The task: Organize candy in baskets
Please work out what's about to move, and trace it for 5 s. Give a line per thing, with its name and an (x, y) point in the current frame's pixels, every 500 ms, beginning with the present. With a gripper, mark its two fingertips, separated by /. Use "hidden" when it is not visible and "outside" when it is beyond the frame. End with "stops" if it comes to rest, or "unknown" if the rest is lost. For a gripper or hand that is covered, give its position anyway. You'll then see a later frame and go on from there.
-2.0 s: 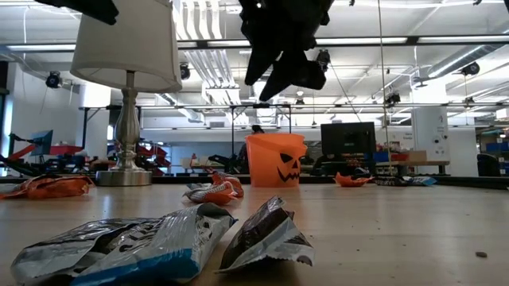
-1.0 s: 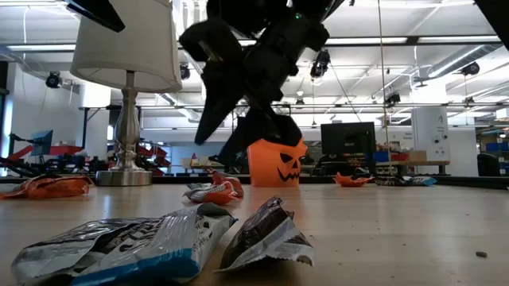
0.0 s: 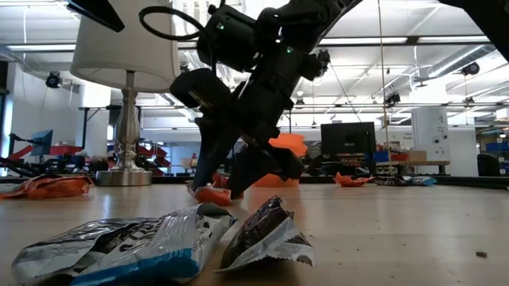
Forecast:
small orange candy packet: (212, 195) (218, 194) (225, 194) (236, 194) (240, 195) (240, 195) (240, 195) (242, 195) (242, 194) (252, 177) (263, 117)
robot's right gripper: (207, 200)/(227, 211) (216, 211)/(225, 215) (221, 188)/(225, 190) (209, 112)/(211, 115) (237, 133)/(244, 140) (233, 139)/(250, 155) (227, 166)/(247, 182) (237, 195)/(256, 207) (245, 199)/(246, 199) (259, 184)/(260, 185) (264, 111)/(264, 112)

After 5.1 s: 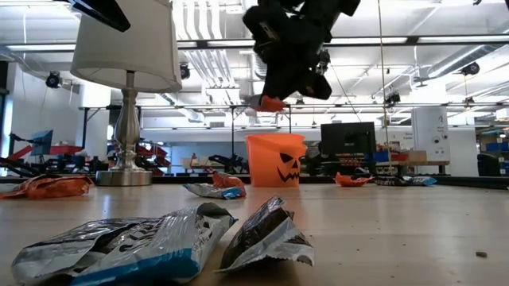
small orange candy packet: (265, 103) (276, 107) (276, 121) (271, 134) (271, 139) (269, 135) hidden hidden hidden hidden hidden
robot's left gripper: (126, 31)/(129, 29) (127, 30)/(130, 28) (129, 31)/(132, 30) (130, 33)/(132, 32) (134, 33)/(138, 32) (141, 31)/(146, 29) (142, 30)/(147, 28) (143, 29)/(148, 27) (143, 30)/(148, 27) (144, 29)/(149, 26) (146, 35)/(151, 32)
robot's right gripper: (267, 105)/(267, 106) (278, 108)/(278, 109) (273, 111)/(274, 111) (273, 136)/(274, 137) (273, 136)/(274, 136) (272, 134)/(273, 135) (267, 130)/(272, 134) (283, 103)/(290, 108) (349, 119)/(355, 119) (373, 139)/(379, 138) (375, 150)/(383, 149)

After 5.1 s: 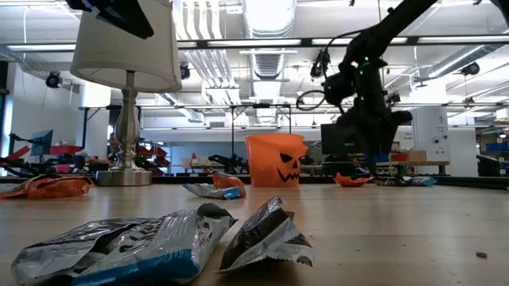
dark brown chocolate packet: (391, 181) (391, 181) (388, 176) (385, 171) (383, 166) (359, 128) (334, 92) (306, 39) hidden hidden hidden
robot's left gripper: (148, 37)/(152, 35) (150, 40)/(155, 39) (151, 38)/(156, 36) (152, 37)/(157, 35) (152, 35)/(157, 33) (160, 19)/(165, 15) (167, 8)/outside outside outside outside outside
robot's right gripper: (378, 155)/(386, 155) (390, 171)/(399, 170) (390, 183)/(399, 181) (396, 185)/(397, 185) (391, 167)/(391, 166) (368, 126)/(369, 126) (339, 104)/(340, 105) (308, 47)/(308, 47) outside outside outside

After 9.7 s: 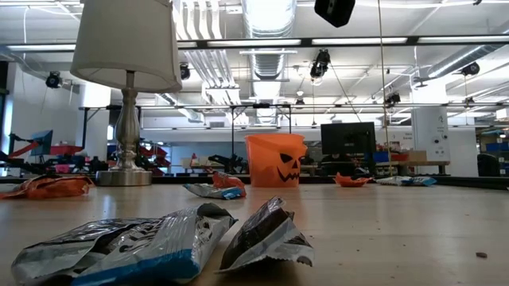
long orange candy packet: (60, 186) (60, 186) (60, 186) (60, 186) (60, 186) (60, 186) (60, 186) (72, 182) (116, 129) (169, 25) hidden
robot's left gripper: outside outside (24, 89)/(39, 86) (48, 124)/(59, 125) (53, 161)/(64, 163) (57, 178)/(68, 180) (41, 198)/(52, 200) (56, 195)/(56, 195) (91, 140)/(91, 140) (141, 27)/(141, 27) outside

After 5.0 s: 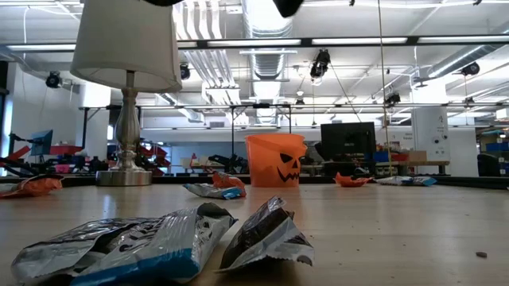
long orange candy packet: hidden hidden hidden hidden hidden hidden (258, 77) (264, 88) (274, 107) (279, 118) hidden
robot's left gripper: outside outside outside outside outside (153, 11)/outside (118, 50)/(108, 39) (110, 57)/(99, 54) (117, 61)/(108, 61) (94, 87)/(86, 89) (105, 96)/(98, 102)
robot's right gripper: outside outside outside outside outside outside (271, 50)/(271, 52) (272, 89)/(272, 90) (278, 102)/(278, 103) (281, 115)/(282, 116) (282, 112)/(288, 117)

